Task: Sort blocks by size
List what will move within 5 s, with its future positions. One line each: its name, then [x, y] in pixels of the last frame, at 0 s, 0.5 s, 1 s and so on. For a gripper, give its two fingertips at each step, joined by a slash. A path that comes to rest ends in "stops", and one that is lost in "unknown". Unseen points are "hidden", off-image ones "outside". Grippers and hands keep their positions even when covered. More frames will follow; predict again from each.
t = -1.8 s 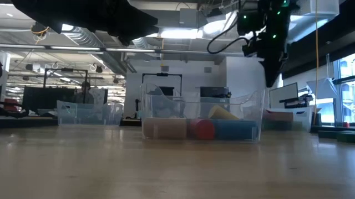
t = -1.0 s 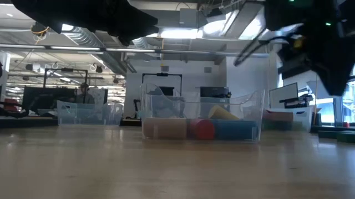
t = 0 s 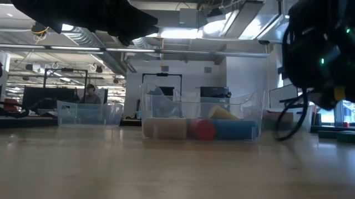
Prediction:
clear plastic bin of cylinders: [202, 117] [202, 117] [202, 117] [201, 117] [199, 117] [196, 117] stops
flat green block: [348, 138] [348, 138] [344, 138] [340, 138] [339, 138] stops
robot's right gripper: outside outside outside outside outside outside outside outside outside outside outside/[353, 109]

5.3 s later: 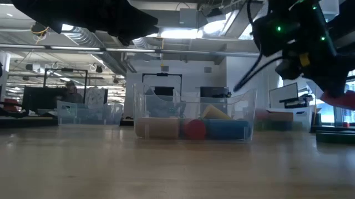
red block: [341, 100] [309, 98] [280, 97] [266, 96] [266, 103] [264, 115] stops
robot's left gripper: [158, 29]/[157, 22] [158, 29]/[157, 22] [158, 29]/[157, 22] [158, 29]/[157, 22] [158, 29]/[157, 22] [158, 29]/[157, 22] [158, 30]/[157, 23] [156, 30]/[154, 23] [141, 39]/[138, 32] [94, 40]/[87, 30] outside
robot's right gripper: [337, 99]/[334, 98] [307, 92]/[306, 92] [277, 97]/[277, 96] [272, 96]/[273, 96] [272, 97]/[276, 95] [261, 95]/[267, 94] [226, 63]/[229, 66] [219, 38]/[218, 43] [223, 28]/[218, 33] [229, 42]/[223, 47] [226, 40]/[221, 45]

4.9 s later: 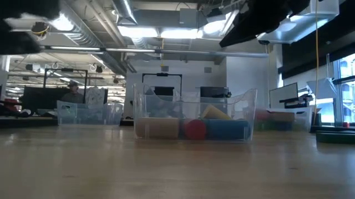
robot's left gripper: outside outside outside outside outside outside [84, 0]/outside outside outside outside outside
robot's right gripper: [227, 40]/[221, 45] [226, 40]/[221, 45] [226, 40]/[221, 45] [226, 40]/[221, 45] [226, 40]/[221, 45] [226, 39]/[222, 46] [222, 32]/[218, 40] outside/[201, 13] outside outside outside

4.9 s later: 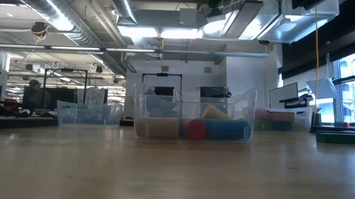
tan wooden block: hidden hidden hidden hidden hidden hidden hidden hidden hidden [245, 46] [256, 72]
robot's left gripper: outside outside outside outside outside outside outside outside [121, 40]/[117, 30] [123, 42]/[120, 32] [123, 43]/[120, 33]
robot's right gripper: outside outside outside outside outside outside outside outside [223, 7]/[225, 9] [243, 57]/[247, 55] [258, 82]/[263, 80]

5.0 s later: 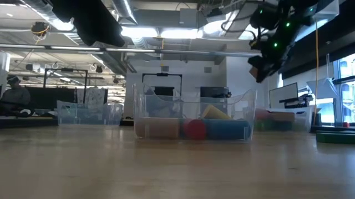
tan wooden block: [256, 72] [263, 93] hidden hidden hidden hidden hidden hidden hidden hidden hidden
orange-red block: hidden hidden hidden hidden hidden hidden hidden hidden [2, 48] [91, 44] [139, 41]
robot's left gripper: [123, 43]/[120, 33] [123, 43]/[120, 33] [123, 43]/[119, 33] [70, 65]/[61, 56] outside outside outside outside outside [116, 35]/[113, 35] [156, 27]/[154, 28]
robot's right gripper: [258, 82]/[263, 80] [266, 101]/[272, 99] [259, 101]/[268, 97] [239, 87]/[246, 86] [230, 75]/[234, 77] [231, 71]/[234, 74] [229, 76]/[232, 78] [229, 76]/[232, 78] [223, 69]/[226, 73] [205, 45]/[209, 57] [178, 37]/[182, 58]

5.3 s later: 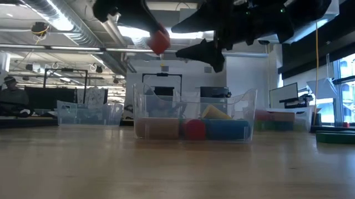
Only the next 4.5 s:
orange-red block: [159, 40] [166, 42] [173, 38] [172, 42] [172, 45] [196, 40] [230, 59] [257, 77] [268, 92] [269, 110]
robot's left gripper: [162, 30]/[161, 31] [166, 33]/[166, 34] [172, 31]/[173, 31] [173, 28]/[174, 28] [172, 25]/[173, 25] [122, 22]/[120, 17] [99, 51]/[97, 48] stops
robot's right gripper: [173, 33]/[177, 55] [172, 36]/[178, 56] [167, 35]/[173, 55] [168, 44]/[169, 49] [168, 46]/[169, 50] [194, 42]/[195, 45] [232, 51]/[234, 52] [256, 77]/[258, 77] [267, 92]/[269, 91] [269, 98]/[276, 95]

